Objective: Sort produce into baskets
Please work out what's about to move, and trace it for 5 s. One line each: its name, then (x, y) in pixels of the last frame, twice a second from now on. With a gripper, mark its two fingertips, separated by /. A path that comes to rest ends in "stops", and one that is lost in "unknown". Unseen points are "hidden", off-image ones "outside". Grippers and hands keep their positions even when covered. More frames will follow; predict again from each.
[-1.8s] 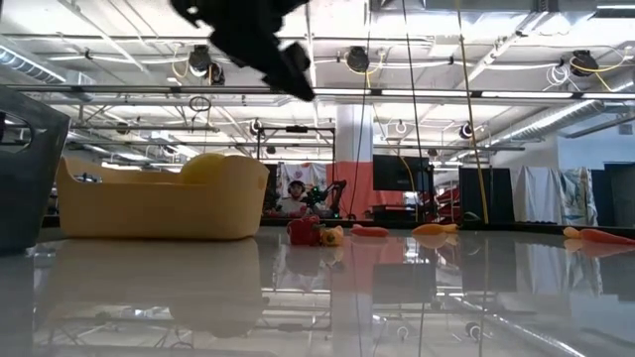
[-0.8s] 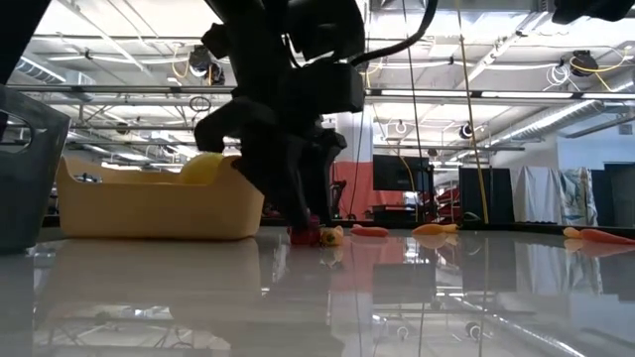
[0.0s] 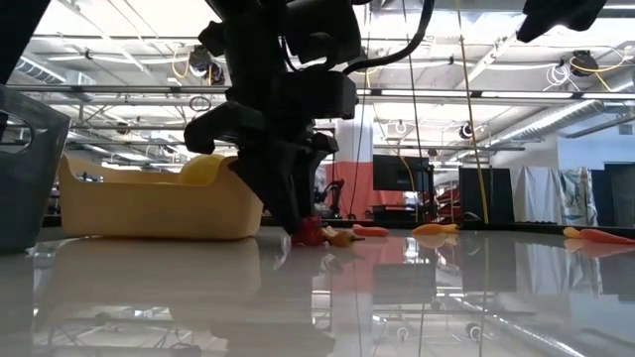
red bell pepper: (309, 231) (334, 169) (266, 154) (210, 153) hidden hidden hidden hidden hidden hidden hidden
robot's left gripper: (306, 227)/(293, 230) (324, 185)/(317, 185) (273, 122)/(270, 120) (186, 155)/(185, 155) (160, 171)/(162, 171) (183, 158)/(193, 148) (305, 66)/(309, 39) (365, 36)/(361, 5) (374, 91)/(373, 66) (432, 76)/(451, 51) (389, 164)/(419, 148)
robot's right gripper: (528, 19)/(523, 42) (527, 19)/(521, 43) (517, 10)/(512, 36) (466, 0)/(469, 27) (457, 8)/(461, 33) (524, 9)/(515, 35) (542, 4)/(530, 31) (483, 34)/(494, 56) (513, 86)/(526, 103) (601, 110)/(590, 115) (597, 114)/(581, 115)

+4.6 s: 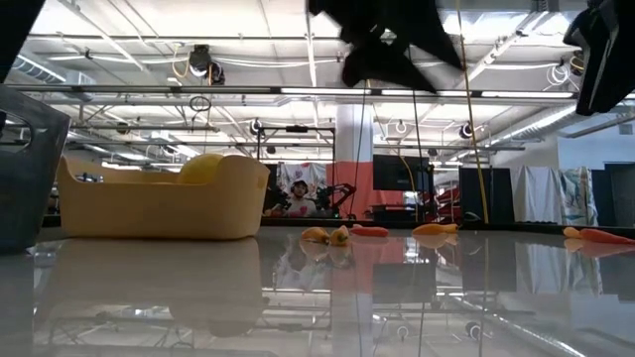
small orange pepper: (339, 236) (340, 236) (340, 237) (340, 237) (339, 237) (337, 236) (336, 236) (334, 236) (316, 235) stops
small orange pepper: (316, 235) (316, 235) (316, 235) (316, 235) (315, 235) (314, 235) (314, 235) (314, 235) (295, 235) stops
yellow basket: (164, 200) (169, 194) (174, 187) (180, 180) (180, 188) (181, 196) stops
round yellow fruit: (205, 178) (215, 176) (225, 173) (235, 170) (229, 175) (222, 179) stops
robot's left gripper: (440, 91)/(462, 67) (372, 175)/(403, 160) (334, 214)/(363, 208) (331, 241)/(357, 242) (329, 231)/(352, 231) (346, 200)/(360, 199) (341, 222)/(347, 221) (338, 231)/(341, 231) (343, 229)/(345, 228) (350, 207)/(315, 211) (345, 227)/(304, 233)
robot's right gripper: (599, 114)/(586, 116) (587, 111)/(573, 113) (547, 90)/(541, 101) (545, 88)/(542, 100) (534, 94)/(531, 104) (529, 97)/(526, 106) (529, 97)/(527, 107) (530, 97)/(528, 107) (530, 97)/(528, 107) (535, 94)/(534, 105) (542, 94)/(541, 105)

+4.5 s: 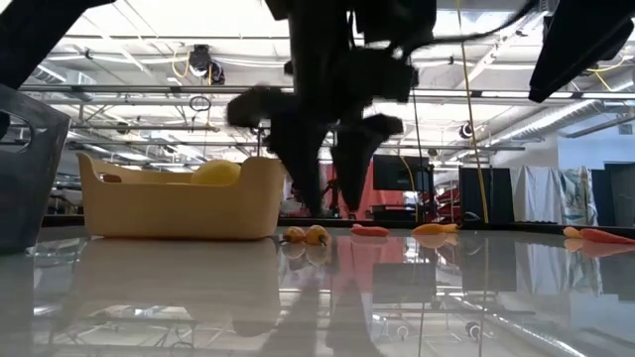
yellow basket: (182, 200) (182, 200) (182, 200) (182, 200) (182, 200) (182, 200) (182, 200) (182, 200) (182, 200) (179, 200) (164, 200)
round yellow fruit: (218, 182) (218, 182) (218, 182) (218, 182) (218, 182) (218, 182) (218, 182) (218, 182) (218, 182) (215, 183) (198, 184)
robot's left gripper: (350, 207)/(315, 211) (345, 227)/(304, 233) (332, 239)/(306, 243) (330, 225)/(329, 225) outside outside outside outside (295, 47)/(295, 21) (353, 146)/(365, 131) (315, 204)/(334, 197)
robot's right gripper: (535, 94)/(534, 105) (542, 94)/(541, 105) (542, 93)/(541, 104) (542, 93)/(541, 104) (540, 96)/(535, 105) (500, 86)/(494, 97) (484, 83)/(477, 93) (490, 85)/(483, 96) (576, 115)/(568, 124) outside outside

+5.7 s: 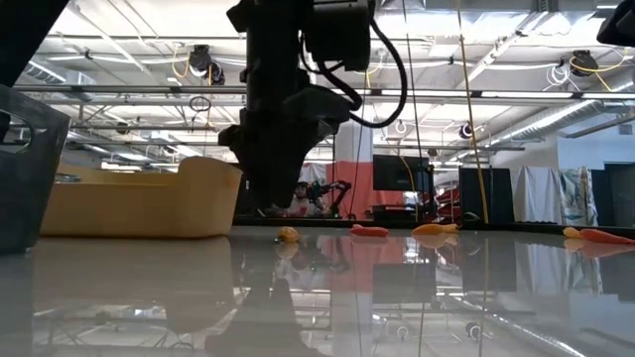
small orange pepper: (288, 235) (288, 235) (292, 234) (300, 234) (303, 235) hidden hidden hidden hidden hidden hidden
robot's left gripper: (265, 206)/(282, 206) (301, 205)/(322, 201) (285, 219)/(296, 219) (280, 237)/(284, 241) (287, 238)/(287, 238) (207, 69)/(205, 68) outside outside (61, 11)/outside (197, 16)/outside outside

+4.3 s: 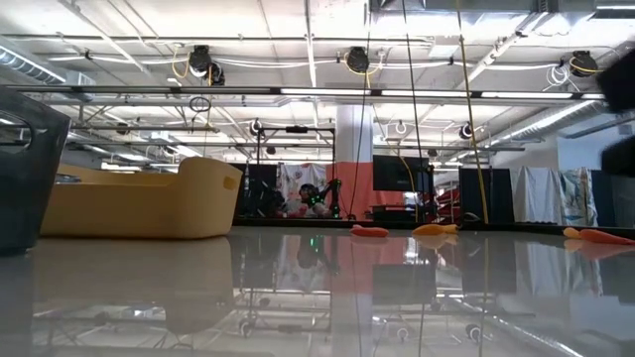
small orange pepper: (430, 230) (430, 230) (430, 230) (430, 230) (430, 230) (430, 230) (430, 230) (430, 230) (430, 230) (430, 230) (392, 196)
robot's left gripper: outside (217, 23)/outside outside outside outside outside outside (278, 49)/(275, 31) (320, 46)/(326, 26) (304, 80)/(305, 65) (290, 99)/(286, 88)
robot's right gripper: outside (380, 15)/(380, 17) outside outside outside outside (245, 29)/(246, 51) (411, 139)/(409, 145) (425, 203)/(423, 203) (422, 229)/(421, 229) (426, 241)/(427, 241)

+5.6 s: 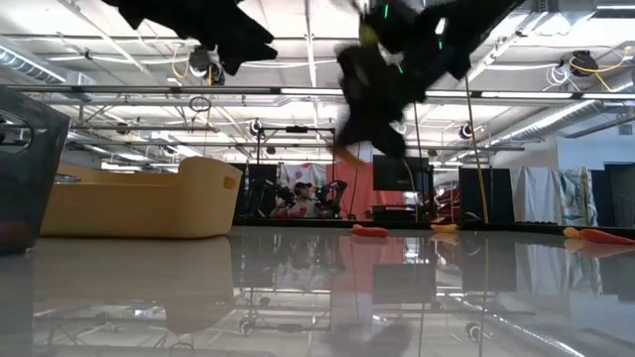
small orange pepper: (346, 156) (224, 106) (101, 57) (3, 17) hidden hidden hidden hidden hidden hidden hidden
robot's left gripper: (277, 55)/(272, 41) (271, 50)/(263, 34) (267, 49)/(257, 33) (259, 46)/(249, 24) (256, 38)/(246, 14) (254, 44)/(249, 34) (251, 64)/(247, 55) (240, 79)/(235, 69) (253, 68)/(250, 58) (274, 76)/(273, 66) (280, 76)/(278, 65)
robot's right gripper: (334, 158)/(334, 158) (237, 35)/(237, 35) outside outside outside (118, 47)/(136, 78) (336, 97)/(345, 105) (471, 178)/(477, 178) (585, 215)/(594, 212) (598, 221)/(607, 220) (581, 233)/(590, 232)

